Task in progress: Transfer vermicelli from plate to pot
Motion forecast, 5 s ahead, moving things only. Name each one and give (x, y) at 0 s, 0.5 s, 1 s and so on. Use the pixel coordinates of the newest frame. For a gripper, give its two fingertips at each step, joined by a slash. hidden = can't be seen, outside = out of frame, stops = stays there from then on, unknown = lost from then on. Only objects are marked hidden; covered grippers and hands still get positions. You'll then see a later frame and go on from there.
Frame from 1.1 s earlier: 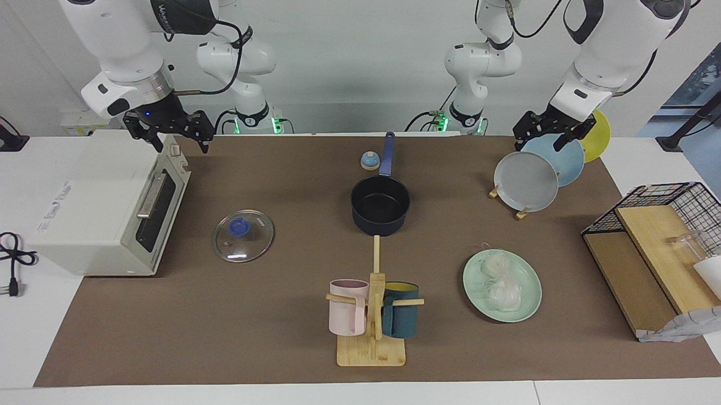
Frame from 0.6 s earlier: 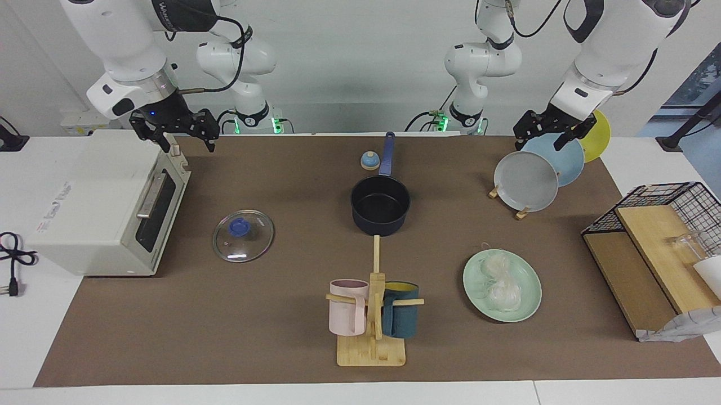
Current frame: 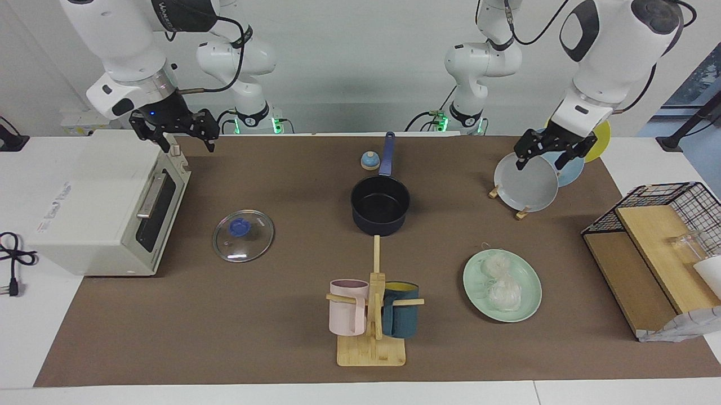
white vermicelli bundle: (501, 282) (501, 282) (501, 282) (501, 282) (501, 285) (469, 251) (411, 197) (388, 199) (388, 206) stops
glass lid with blue knob: (243, 235) (243, 235) (243, 235) (243, 235) (243, 235) (243, 235) (243, 235) (242, 233) (244, 214) (265, 197) (322, 190)
robot's left gripper: (521, 170)/(557, 169) (504, 234)/(537, 234) (489, 264)/(522, 268) (485, 270)/(517, 277) (497, 275)/(507, 277) (489, 244)/(497, 244) (400, 179)/(408, 179) (381, 186)/(388, 186) (381, 200)/(388, 200) (393, 201)/(420, 200) (490, 181)/(525, 180)
robot's right gripper: (169, 150)/(210, 149) (174, 166)/(215, 165) (212, 202)/(249, 199) (218, 225)/(251, 220) (223, 232)/(255, 226) (225, 234)/(256, 228) (231, 234)/(252, 230) (228, 231)/(251, 226) (229, 211)/(255, 206) (246, 196)/(272, 191) (310, 181)/(336, 179)

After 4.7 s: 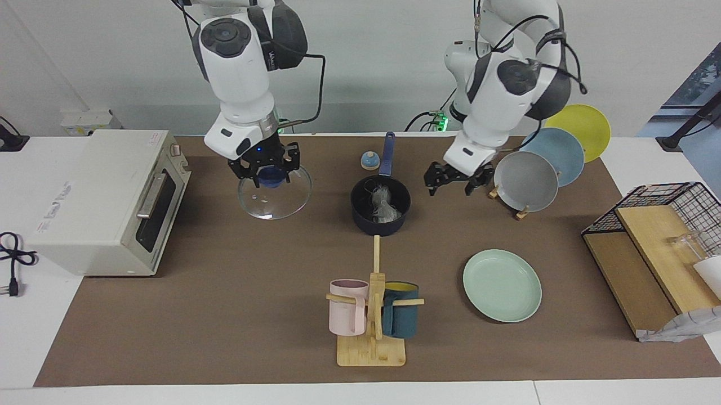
glass lid with blue knob: (274, 190) (359, 189) (376, 201) stops
robot's left gripper: (434, 194)/(467, 193) (501, 164)/(537, 163) (504, 154)/(540, 152) (511, 157)/(547, 154) stops
robot's right gripper: (260, 185)/(287, 181) (350, 183)/(374, 181) (367, 195)/(389, 194) (374, 197)/(395, 195) (373, 196)/(395, 195) (370, 194)/(391, 194) (366, 192)/(395, 193) (337, 193)/(372, 195) (222, 147)/(264, 150) (189, 144)/(231, 147) (179, 144)/(221, 145)

